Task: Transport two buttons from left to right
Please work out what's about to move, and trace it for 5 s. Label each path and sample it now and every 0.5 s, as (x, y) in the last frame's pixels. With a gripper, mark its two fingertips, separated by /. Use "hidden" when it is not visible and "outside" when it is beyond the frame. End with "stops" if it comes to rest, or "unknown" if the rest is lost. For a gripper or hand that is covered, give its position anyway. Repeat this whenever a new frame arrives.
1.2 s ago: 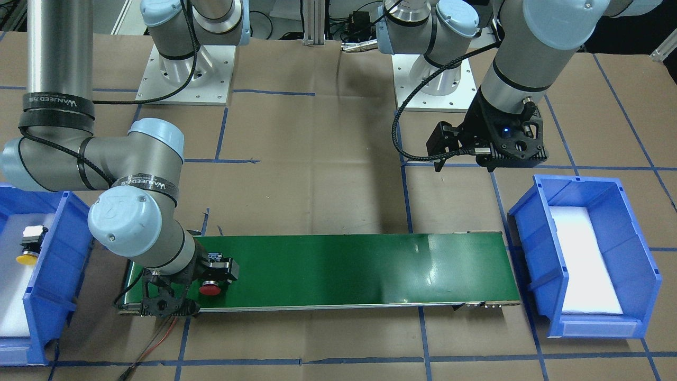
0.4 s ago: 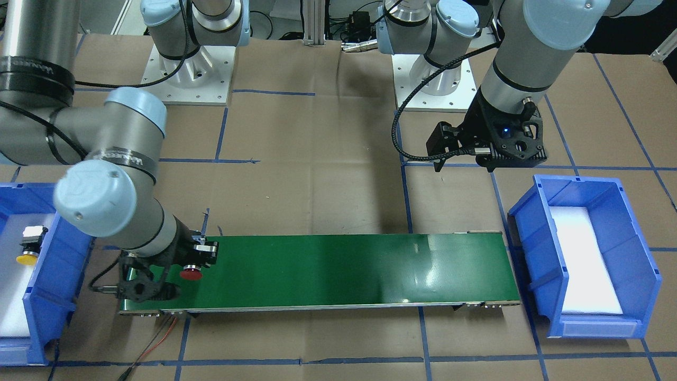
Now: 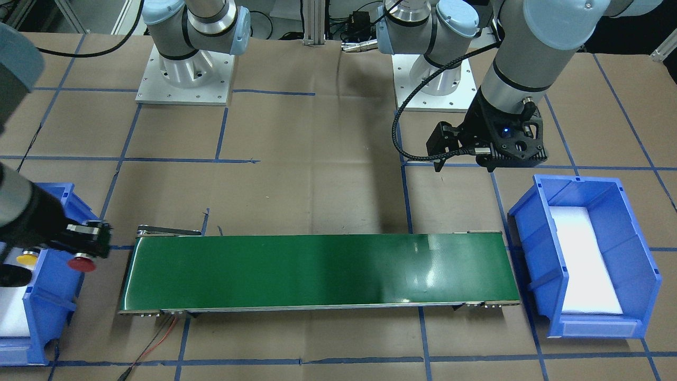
red push button: (85, 247) hidden hidden hidden (7, 296) stops
robot's right gripper: (109, 252)/(87, 251) outside outside (6, 298)/outside (17, 299)/outside (21, 298)/outside outside (16, 221)/outside (156, 159)/(97, 159) (197, 141)/(143, 141) (202, 127)/(149, 128)

